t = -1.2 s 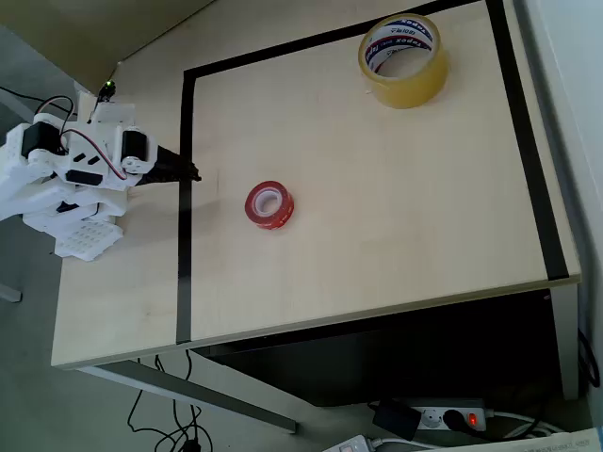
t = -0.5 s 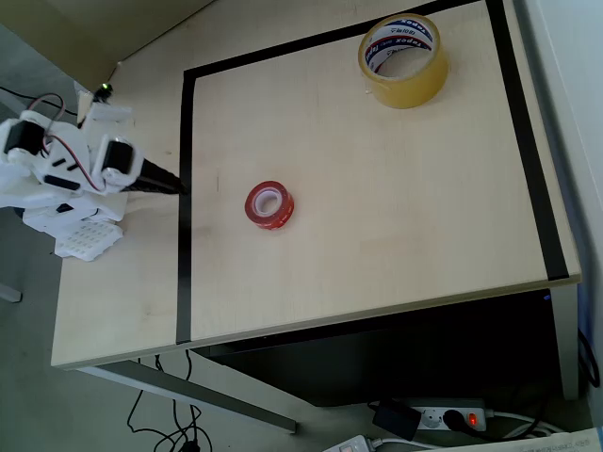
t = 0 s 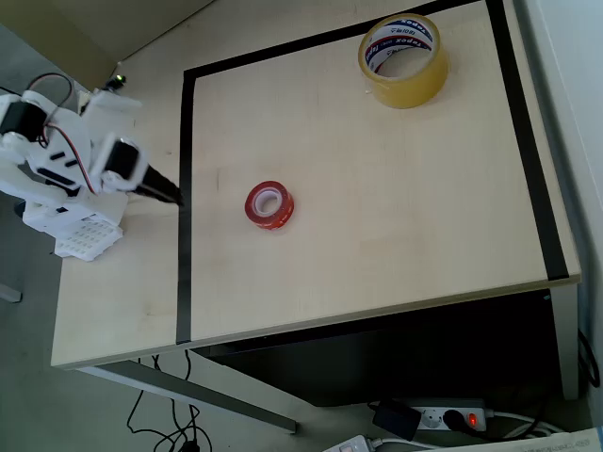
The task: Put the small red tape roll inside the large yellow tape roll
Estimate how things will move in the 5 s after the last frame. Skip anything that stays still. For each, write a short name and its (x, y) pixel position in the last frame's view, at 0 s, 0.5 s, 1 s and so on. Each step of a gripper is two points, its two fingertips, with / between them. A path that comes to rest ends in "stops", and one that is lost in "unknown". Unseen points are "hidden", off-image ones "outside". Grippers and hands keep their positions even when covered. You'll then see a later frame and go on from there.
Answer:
small red tape roll: (269, 204) (269, 204) (268, 205) (266, 205) (272, 191) (309, 118) (336, 87) (362, 57) (387, 41) (401, 72) (401, 72)
gripper: (182, 197)/(182, 197) (231, 207)/(249, 199) (251, 203)/(283, 186) (270, 201)/(301, 184) (280, 203)/(287, 199) (316, 117)/(321, 111) (368, 84)/(373, 77) outside (393, 16)/(395, 5) (391, 28)/(395, 14) (323, 103)/(324, 103)

